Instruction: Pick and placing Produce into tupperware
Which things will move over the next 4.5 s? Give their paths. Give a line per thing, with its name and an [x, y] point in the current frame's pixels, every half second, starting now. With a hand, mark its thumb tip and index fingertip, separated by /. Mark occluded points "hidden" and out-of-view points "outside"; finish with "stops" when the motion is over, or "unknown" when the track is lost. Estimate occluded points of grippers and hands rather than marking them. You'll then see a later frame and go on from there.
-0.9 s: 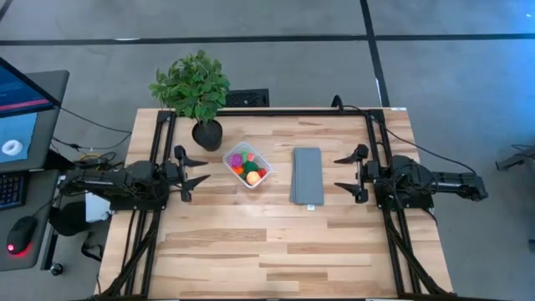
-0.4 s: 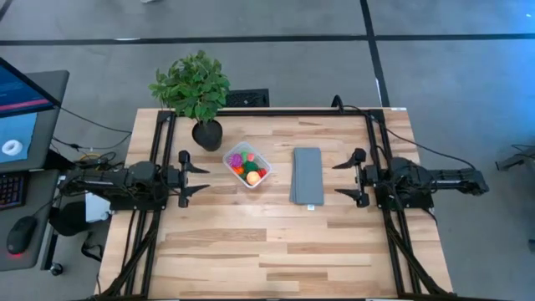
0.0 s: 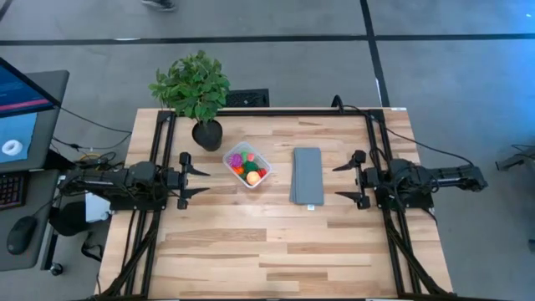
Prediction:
human hand: outside outside outside outside outside outside outside [1, 247]/[19, 230] [0, 243]/[11, 224] [0, 245]/[6, 226]

